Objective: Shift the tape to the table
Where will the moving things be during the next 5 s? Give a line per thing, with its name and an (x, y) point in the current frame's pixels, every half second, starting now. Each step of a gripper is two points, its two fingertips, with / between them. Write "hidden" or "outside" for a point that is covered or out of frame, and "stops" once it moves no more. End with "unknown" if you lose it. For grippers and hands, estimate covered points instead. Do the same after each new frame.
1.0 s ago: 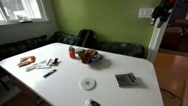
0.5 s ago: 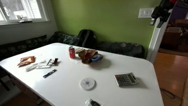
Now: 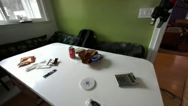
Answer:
gripper: (158, 28)/(152, 26) (158, 28)/(152, 26) (158, 28)/(152, 26) (158, 28)/(152, 26) (156, 28)/(150, 26) (137, 35)/(132, 36) (121, 34)/(116, 38) (118, 34)/(114, 39) (115, 44)/(107, 48) (106, 52)/(98, 55) (102, 55)/(98, 57)

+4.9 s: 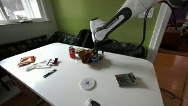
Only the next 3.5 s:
blue tape roll: (96, 58) (96, 57) (92, 55) (99, 53) (106, 53) (110, 53) (114, 55) (116, 56)
gripper: (103, 54)/(98, 56) (101, 55)/(100, 56) (96, 52)/(95, 53) (103, 50)/(102, 51) (114, 51)/(113, 52) (114, 50)/(113, 50) (121, 48)/(119, 48) (121, 56)/(120, 56)

